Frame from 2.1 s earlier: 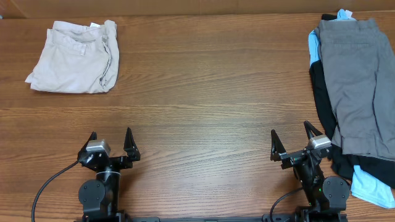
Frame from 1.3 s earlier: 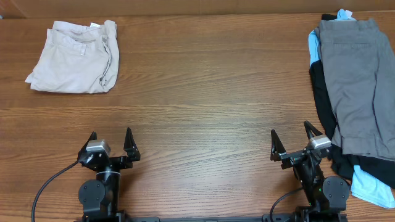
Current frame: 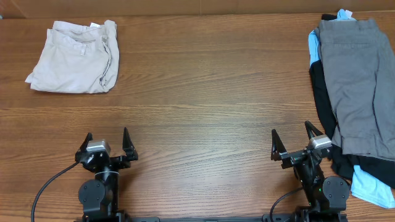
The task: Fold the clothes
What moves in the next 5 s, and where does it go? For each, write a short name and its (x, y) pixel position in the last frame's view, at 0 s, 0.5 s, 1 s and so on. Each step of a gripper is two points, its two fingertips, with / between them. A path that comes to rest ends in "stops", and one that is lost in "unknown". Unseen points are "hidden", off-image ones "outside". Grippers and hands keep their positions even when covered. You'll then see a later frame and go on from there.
robot's left gripper: (91, 134)/(125, 129) (90, 133)/(125, 130) (102, 128)/(137, 131) (96, 121)/(134, 126) (80, 82)/(122, 87) (82, 58)/(120, 58) (103, 70)/(132, 67) (113, 83)/(139, 79) (116, 81)/(142, 77) (118, 80)/(145, 77) (118, 78)/(144, 75)
robot's right gripper: (274, 131)/(306, 122) (274, 130)/(306, 122) (272, 131)/(304, 119) (278, 129)/(314, 115) (295, 84)/(336, 70) (289, 39)/(325, 35) (297, 32)/(331, 32) (322, 54)/(350, 57) (318, 67)/(337, 69) (328, 72)/(341, 74) (335, 73)/(335, 73)

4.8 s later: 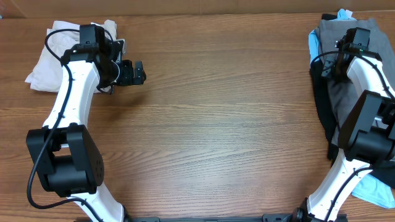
gray shorts: (362, 86) (363, 84) (297, 88) (218, 107) (205, 111) (208, 111) (210, 111) (210, 111) (210, 111) (210, 111) (204, 107)
robot's left gripper: (118, 80)/(144, 76) (113, 64)/(140, 61) (78, 44)/(111, 39) (61, 60)/(96, 56) (72, 76)/(103, 73) (91, 87)/(125, 79) (121, 105)/(151, 93) (124, 116)/(151, 113) (130, 110)/(152, 109) (141, 108)/(144, 108) (136, 70)/(136, 70)
robot's right gripper: (332, 73)/(337, 73) (339, 64)/(339, 64) (268, 60)/(268, 60) (185, 87)/(193, 82) (229, 64)/(250, 64) (267, 58)/(291, 63) (266, 56)/(296, 60) (264, 63)/(292, 67) (264, 62)/(291, 66) (265, 62)/(291, 66) (262, 69)/(289, 74)

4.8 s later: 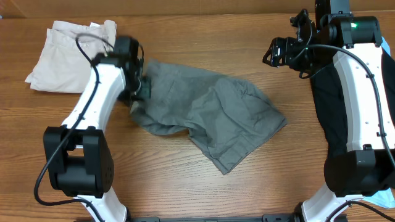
gray shorts: (210, 110) (196, 102) (182, 93) (178, 91) (176, 71) (173, 57) (173, 56) (170, 57) (189, 55) (218, 61) (228, 102)
robot's left gripper: (140, 95)/(140, 95) (135, 27)/(135, 27) (145, 16)/(145, 16) (146, 14)/(147, 14) outside outside outside outside outside outside (88, 25)/(88, 25)
robot's right gripper: (264, 64)/(290, 67) (241, 77)/(267, 77) (180, 74)/(204, 63) (171, 98)/(191, 88) (181, 110)/(198, 103) (197, 94)/(201, 93) (203, 95)/(209, 94) (208, 97)/(208, 97) (298, 30)/(298, 30) (375, 28)/(375, 28) outside

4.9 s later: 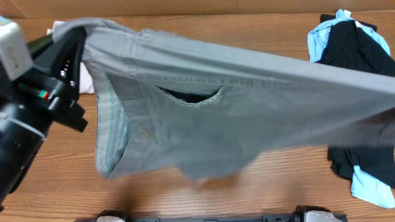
gray shorts: (228, 105) (225, 93) (222, 81) (222, 88) (222, 90) (222, 90) (222, 90) (222, 90) (222, 90) (223, 90) (218, 90)
robot's left gripper: (79, 25)/(79, 25) (136, 14)/(136, 14) (150, 15)/(152, 15) (132, 13)/(132, 13) (143, 41)/(159, 42) (158, 62)/(176, 63) (166, 73)/(180, 72) (168, 66)/(180, 65) (172, 71)/(180, 70) (178, 62)/(178, 62) (157, 38)/(157, 38)
robot's right gripper: outside (347, 31)/(348, 31) (294, 24)/(295, 24) (294, 36)/(295, 36) (294, 40)/(295, 40) (294, 40)/(295, 40) (294, 39)/(295, 40) (294, 39)/(295, 39) (295, 39)/(296, 39) (296, 40)/(296, 40) (298, 38)/(298, 38)

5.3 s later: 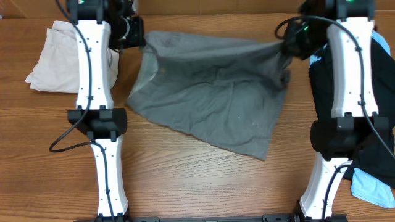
gray shorts: (214, 90) (206, 99) (202, 103) (197, 110) (196, 112) stops
robot's left gripper: (142, 42)/(142, 42) (141, 48)/(141, 48) (131, 74)/(131, 74) (125, 103)/(126, 103) (116, 127)/(137, 126) (107, 79)/(129, 78) (102, 45)/(127, 44) (106, 48)/(130, 47) (108, 47)/(132, 46) stops
robot's right gripper: (284, 58)/(284, 58) (278, 93)/(278, 93) (272, 106)/(273, 106) (263, 127)/(263, 127) (251, 139)/(278, 146) (248, 129)/(271, 136) (264, 114)/(264, 114) (251, 140)/(251, 140) (255, 148)/(255, 148) (268, 108)/(279, 115) (268, 106)/(278, 112)

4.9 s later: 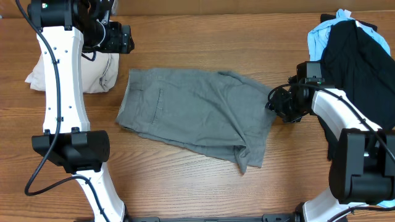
gray shorts: (197, 114) (198, 113) (198, 113) (198, 113) (199, 113) (213, 110) (226, 107) stops
robot's left gripper: (108, 47)/(133, 46) (107, 46)/(133, 46) (107, 46)/(133, 45) (107, 46)/(133, 46) (107, 46)/(133, 46) (108, 46)/(134, 46) (113, 48)/(138, 48) (125, 71)/(148, 71) (135, 80)/(155, 79) (139, 76)/(159, 78) (145, 92)/(163, 93)
robot's right gripper: (267, 106)/(278, 112) (275, 105)/(275, 105) (281, 78)/(281, 78) (262, 101)/(286, 112) (256, 113)/(271, 118) (290, 109)/(290, 109) (280, 98)/(303, 109) (266, 96)/(288, 103) (283, 90)/(306, 99) (272, 91)/(294, 97) (277, 93)/(300, 100)

